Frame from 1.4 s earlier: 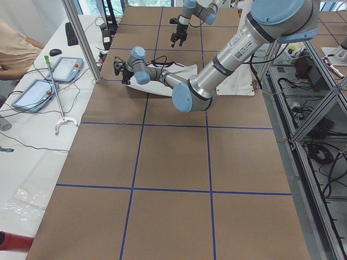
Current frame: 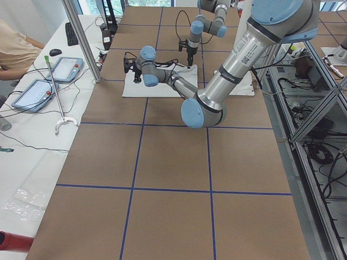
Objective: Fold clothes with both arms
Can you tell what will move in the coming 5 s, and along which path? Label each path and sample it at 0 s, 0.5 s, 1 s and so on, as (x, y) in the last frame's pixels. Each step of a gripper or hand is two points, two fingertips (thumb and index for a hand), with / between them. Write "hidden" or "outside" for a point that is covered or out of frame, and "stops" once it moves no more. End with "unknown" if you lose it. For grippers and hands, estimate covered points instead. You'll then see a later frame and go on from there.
robot's right gripper: (189, 69)/(189, 61) (190, 67)/(189, 59) (194, 63)/(192, 55) (192, 65)/(193, 58) (187, 68)/(193, 64) (186, 70)/(193, 67) (189, 71)/(195, 68) (190, 71)/(196, 68) (190, 72)/(197, 68) (191, 72)/(195, 70) (193, 71)/(194, 70)

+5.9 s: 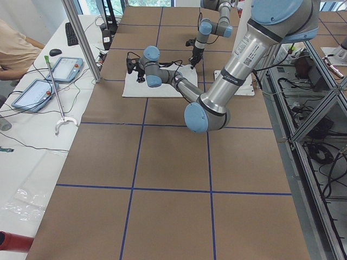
robot's left gripper: (138, 81)/(136, 72) (143, 81)/(141, 72) (145, 81)/(144, 72) (146, 82)/(144, 72) (146, 82)/(144, 72) (146, 82)/(144, 72) (146, 82)/(144, 72) (149, 81)/(147, 72) (173, 83)/(170, 74) (192, 94)/(187, 86) (200, 96)/(195, 88)

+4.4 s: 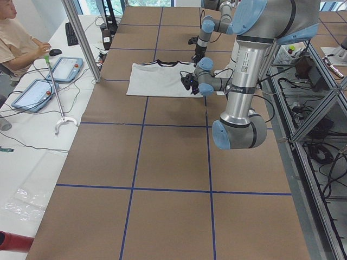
white T-shirt with black trim: (164, 80) (164, 80) (165, 80) (165, 80) (166, 80) (168, 80) (171, 80) (166, 81) (164, 81) (161, 81) (161, 81)
person's hand: (47, 44)/(51, 46) (52, 47)/(57, 49) (54, 49)/(60, 50) stops
robot's left gripper: (191, 93)/(186, 85) (200, 95)/(194, 88) (203, 98)/(198, 91) (202, 97)/(199, 94) (202, 92)/(202, 92) (211, 83)/(211, 83) (206, 75)/(206, 74) (187, 73)/(187, 72) (172, 78)/(172, 78) (163, 81)/(163, 81) (158, 84)/(158, 84)
robot's right gripper: (195, 67)/(196, 67) (195, 67)/(196, 67) (195, 67)/(196, 67) (195, 67)/(196, 67) (195, 67)/(196, 67) (201, 64)/(202, 64) (196, 58)/(197, 57) (182, 56)/(183, 56) (171, 58)/(172, 58) (161, 62)/(162, 62) (159, 63)/(160, 63)

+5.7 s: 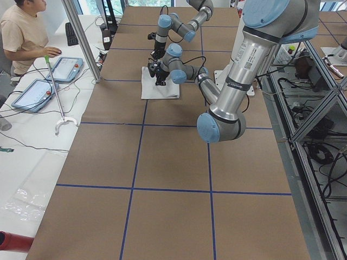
person's hand: (55, 49)/(61, 51) (55, 49)/(61, 51) (55, 49)/(61, 51) (55, 49)/(61, 51) (55, 49)/(61, 51) (55, 49)/(61, 51) (55, 49)/(61, 51) (55, 49)/(61, 51) (55, 49)/(61, 51) (49, 42)/(55, 43) (40, 31)/(46, 31)
robot's left gripper: (157, 85)/(157, 85) (155, 87)/(154, 86) (146, 91)/(145, 86) (141, 90)/(140, 85) (134, 92)/(134, 86) (120, 106)/(124, 100) (113, 129)/(120, 120) (114, 143)/(121, 133) (113, 147)/(124, 132) (116, 150)/(126, 135) (115, 159)/(125, 142)
robot's right gripper: (156, 64)/(157, 64) (155, 66)/(157, 65) (145, 59)/(153, 55) (142, 55)/(150, 51) (147, 45)/(153, 41) (152, 25)/(155, 20) (158, 6)/(159, 1) (160, 5)/(161, 0) (160, 6)/(161, 2) stops

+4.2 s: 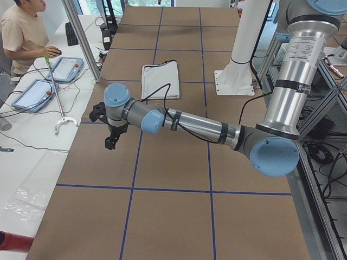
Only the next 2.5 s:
person's hand: (55, 49)/(61, 51) (46, 38)/(52, 39) (38, 28)/(43, 28) (31, 21)/(35, 19) (28, 19)/(30, 15) (24, 17)/(25, 11)
robot's left gripper: (113, 148)/(124, 133) (117, 152)/(127, 137) (116, 162)/(124, 144) (115, 169)/(124, 151) (117, 168)/(127, 150) (120, 167)/(130, 150)

